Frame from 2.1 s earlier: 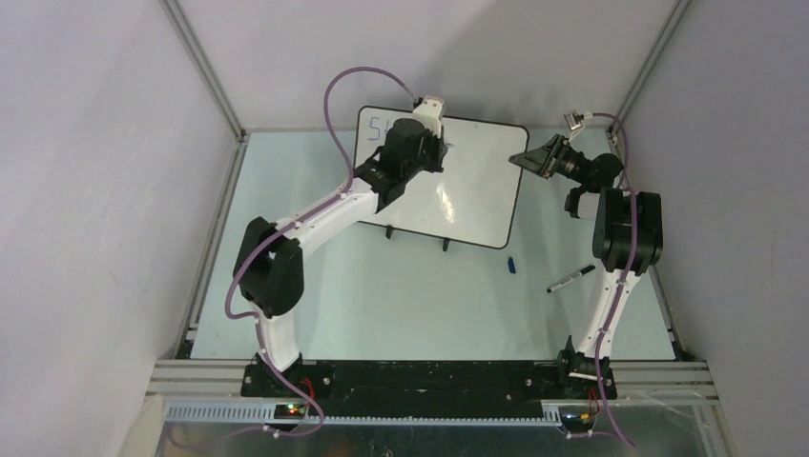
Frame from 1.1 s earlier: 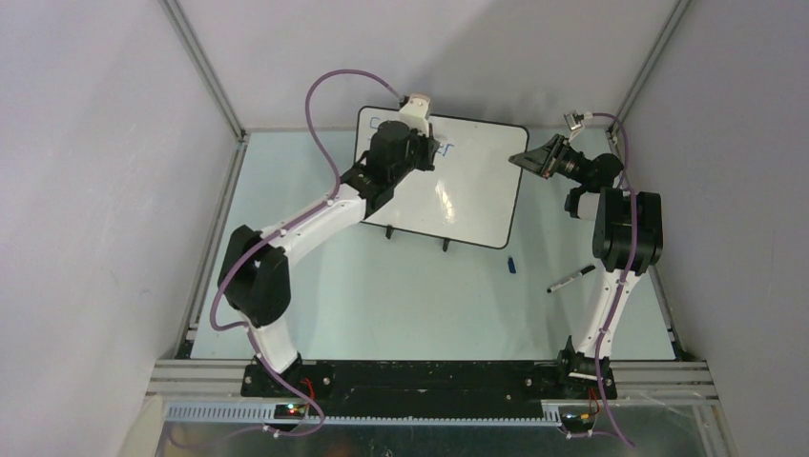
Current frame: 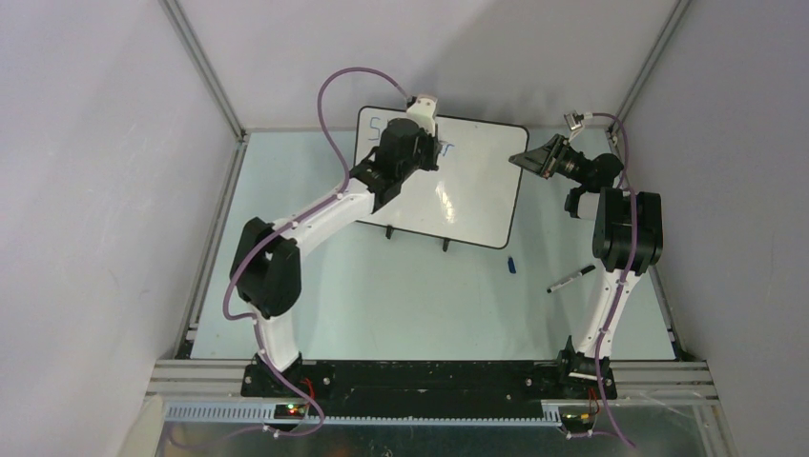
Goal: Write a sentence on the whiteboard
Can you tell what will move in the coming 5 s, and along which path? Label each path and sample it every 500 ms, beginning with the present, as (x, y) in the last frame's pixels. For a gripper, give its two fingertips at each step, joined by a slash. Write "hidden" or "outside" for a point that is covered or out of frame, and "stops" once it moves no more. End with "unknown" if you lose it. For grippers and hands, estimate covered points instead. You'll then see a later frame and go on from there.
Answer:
white marker with blue ink: (437, 145) (437, 143) (437, 147) (435, 148) (416, 155) (384, 184) (382, 189) (380, 179) (379, 170) (383, 168) (383, 165)
robot's left gripper: (438, 145)/(440, 145) (439, 141)/(441, 142) (438, 145)/(440, 146) (436, 148)/(438, 148) (420, 150)/(422, 150) (381, 186)/(383, 187) (382, 187)/(384, 188) (392, 181)/(394, 181) (385, 174)/(387, 174) (390, 173)/(392, 172) (390, 168)/(392, 168)

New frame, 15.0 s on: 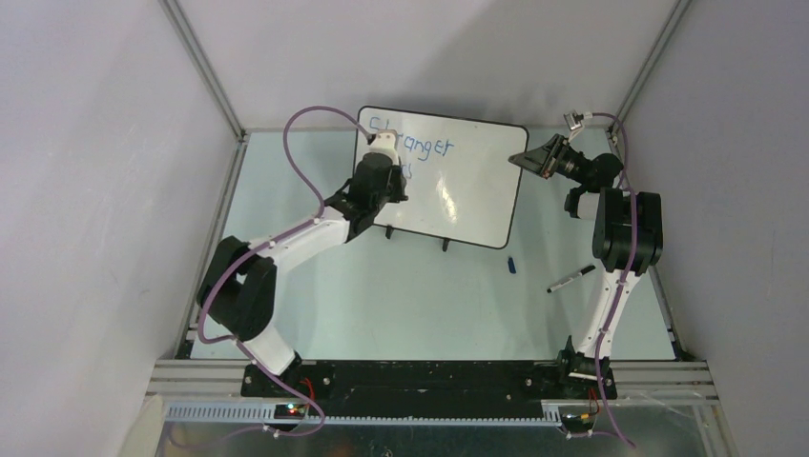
robot's left gripper: (403, 181)/(404, 181) (400, 187)/(401, 187) (401, 178)/(403, 178) (403, 177)/(404, 177) (402, 178)/(404, 178) (405, 174)/(407, 174) (409, 175)/(410, 175) (409, 178)/(411, 178) (407, 186)/(409, 186) (397, 178)/(399, 178) (385, 165)/(387, 165)

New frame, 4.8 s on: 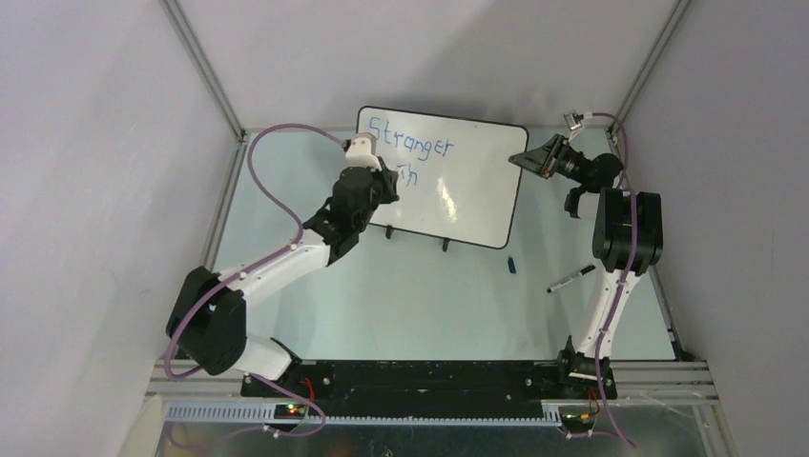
white marker with blue ink: (392, 174) (375, 171) (390, 183) (401, 181) (406, 181) (409, 185) (411, 185) (412, 182) (413, 180) stops
robot's left gripper: (393, 173)/(395, 173) (373, 160)/(375, 160) (391, 180)/(393, 180) (404, 181)/(406, 181) (406, 182)/(408, 183) (412, 186)/(414, 186) (414, 188)/(416, 188) (414, 186)/(416, 186) (414, 183)/(416, 184) stops

